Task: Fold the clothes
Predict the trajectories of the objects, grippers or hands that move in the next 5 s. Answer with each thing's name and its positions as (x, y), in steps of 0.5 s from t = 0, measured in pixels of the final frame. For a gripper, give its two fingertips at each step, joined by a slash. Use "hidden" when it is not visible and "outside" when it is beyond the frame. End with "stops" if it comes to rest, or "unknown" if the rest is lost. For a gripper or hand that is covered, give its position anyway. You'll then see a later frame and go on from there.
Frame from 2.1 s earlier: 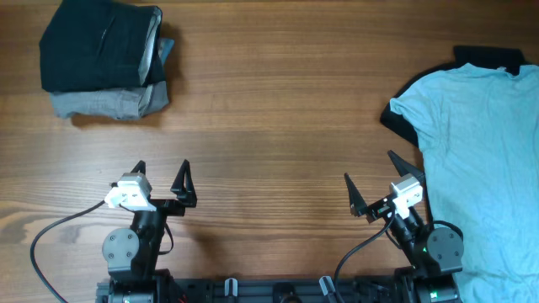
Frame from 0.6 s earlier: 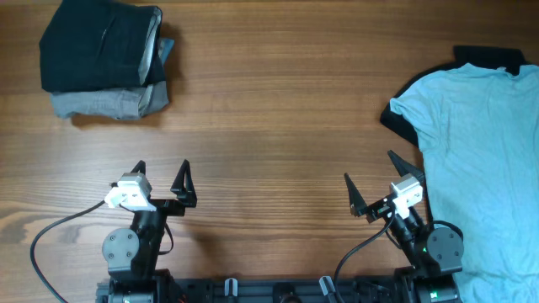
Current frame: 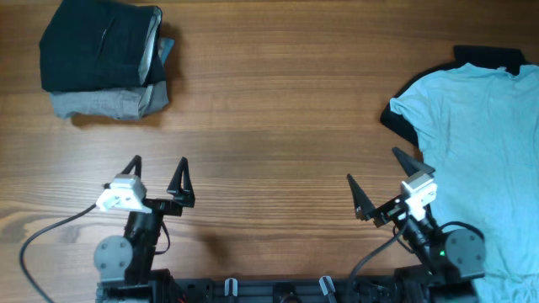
robot's left gripper: (140, 156)/(183, 158) (137, 135)/(178, 122) (148, 129)/(186, 113) (148, 128)/(186, 113) (148, 128)/(186, 113) (148, 128)/(186, 113) (148, 128)/(186, 113) (148, 128)/(186, 113) (153, 131)/(189, 115) (156, 137)/(192, 121) (156, 137)/(192, 120)
robot's right gripper: (347, 178)/(391, 152) (329, 118)/(366, 104) (411, 88)/(439, 102) (425, 126)/(444, 137) (433, 136)/(435, 137) (439, 125)/(440, 126) (449, 106)/(449, 106) (394, 90)/(411, 93) (397, 106)/(414, 108) (409, 109)/(410, 109) (437, 96)/(437, 96)

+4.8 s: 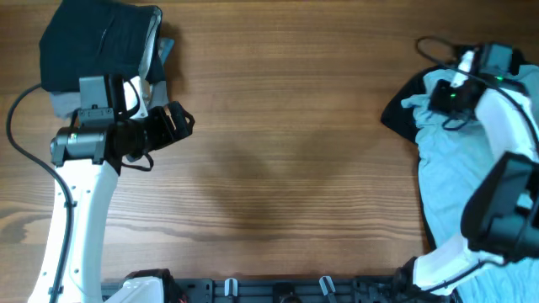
light blue t-shirt: (483, 174) (482, 173) (482, 174) (483, 174) (432, 176) (362, 176) (339, 178) (339, 178) (325, 176) (291, 167) (272, 159)
robot's left gripper: (156, 137)/(192, 121) (156, 137)/(193, 120) (156, 137)/(193, 120) (157, 137)/(193, 120) (115, 103)/(162, 92) (85, 115)/(139, 103) (183, 90)/(221, 93) (261, 96)/(286, 110) (269, 105)/(269, 105) (165, 98)/(170, 97) (229, 97)/(245, 100)
robot's right gripper: (439, 103)/(440, 103) (408, 93)/(436, 100) (412, 112)/(428, 115) (440, 105)/(440, 105) (451, 64)/(452, 65) (203, 192)/(221, 171) (330, 85)/(365, 85) (356, 94)/(390, 103) (356, 93)/(391, 103) (359, 91)/(395, 101) (386, 93)/(387, 93)

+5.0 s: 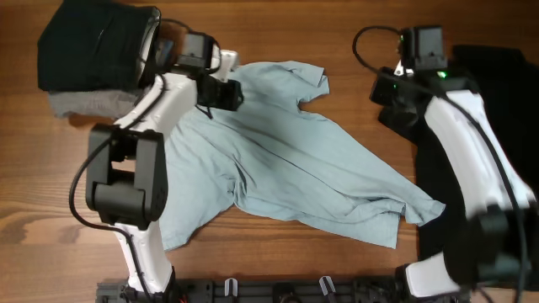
light blue t-shirt: (272, 159) (272, 159) (272, 159) (271, 159) (260, 150) (248, 141) (248, 141) (259, 134) (275, 122) stops
black shirt: (480, 164) (480, 164) (489, 172) stops
robot's left gripper: (229, 97)/(245, 100) (239, 111)/(258, 116) (239, 104)/(262, 110) (271, 85)/(275, 87) (215, 62)/(223, 62) (208, 55)/(222, 53) (203, 45)/(224, 43) (199, 57)/(220, 56) (195, 76)/(219, 74) (182, 116)/(204, 113) (182, 152)/(205, 146)
robot's right gripper: (386, 93)/(387, 93) (416, 124)/(417, 124) (476, 143)/(481, 148) (467, 90)/(482, 102) (446, 109)/(462, 119) (380, 132)/(404, 139) (394, 132)/(399, 134) (444, 3)/(444, 3) (434, 39)/(474, 53) (392, 98)/(420, 112) (400, 161)/(411, 168)

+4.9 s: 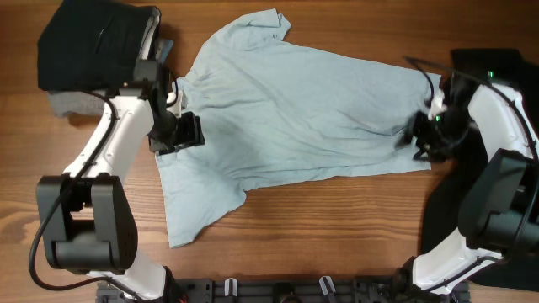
light blue t-shirt: (279, 120) (279, 120) (278, 120) (281, 122) (282, 123) (282, 123) (286, 122) (291, 120) (296, 119) (301, 117) (306, 115)
robot's left gripper: (181, 149)/(204, 143) (181, 151)/(206, 144) (179, 160)/(207, 152) (168, 180)/(199, 167) (168, 201)/(188, 188) (167, 193)/(167, 193) (138, 163)/(138, 163) (156, 137)/(156, 137) (174, 104)/(174, 104) (169, 104)/(193, 93) (172, 138)/(192, 131)
robot's right gripper: (398, 150)/(412, 159) (396, 164)/(407, 173) (413, 163)/(414, 163) (418, 173)/(418, 174) (419, 167)/(420, 167) (419, 171)/(419, 172) (421, 197)/(422, 198) (414, 189)/(414, 190) (416, 175)/(416, 176) (403, 158)/(428, 179) (388, 183)/(414, 205)

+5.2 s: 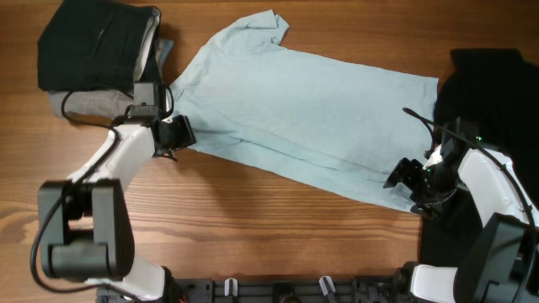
light blue t-shirt: (306, 115) (306, 115) (275, 130) (275, 140) (275, 140) (275, 140) (275, 140) (277, 140) (278, 140) (279, 141) (284, 141)
robot's left gripper: (170, 143)/(191, 135) (177, 147)/(177, 147) (158, 182)/(158, 182) (155, 202)/(167, 194) (179, 63)/(199, 60) (206, 55)/(230, 58) (216, 57)/(221, 58) (208, 38)/(209, 38) (207, 64)/(207, 64) (206, 71)/(207, 71) (201, 69)/(201, 69)
robot's right gripper: (385, 185)/(411, 207) (382, 195)/(401, 214) (398, 194)/(398, 194) (394, 197)/(412, 213) (409, 109)/(426, 118) (405, 109)/(423, 118) (405, 110)/(422, 119) (417, 78)/(429, 83) (398, 72)/(417, 78) (396, 71)/(404, 74) (420, 61)/(420, 61)

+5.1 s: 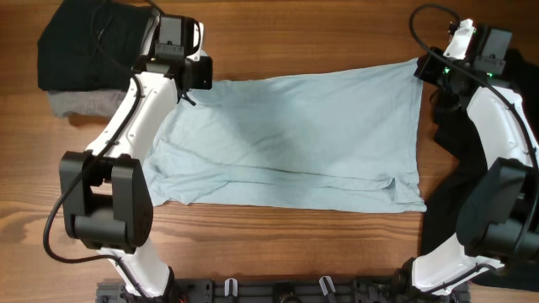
light blue t-shirt: (285, 141) (280, 159) (276, 168) (275, 170) (275, 170) (276, 170) (284, 168) (290, 165) (277, 165) (264, 166) (254, 166)
robot's left gripper: (197, 71)/(197, 71) (180, 113)/(181, 113) (177, 142)/(177, 142) (155, 155)/(188, 153) (187, 149)/(194, 148) (188, 134)/(203, 132) (180, 128)/(199, 127) (180, 128)/(198, 127) (169, 120)/(195, 120) (166, 119)/(195, 119) (165, 117)/(196, 117)
robot's right gripper: (421, 61)/(421, 61) (417, 109)/(418, 109) (419, 141)/(419, 141) (408, 147)/(435, 159) (408, 152)/(434, 171) (387, 168)/(394, 173) (413, 161)/(413, 161) (404, 149)/(404, 149) (313, 149)/(314, 149) (285, 151)/(305, 154) (316, 151)/(334, 154)

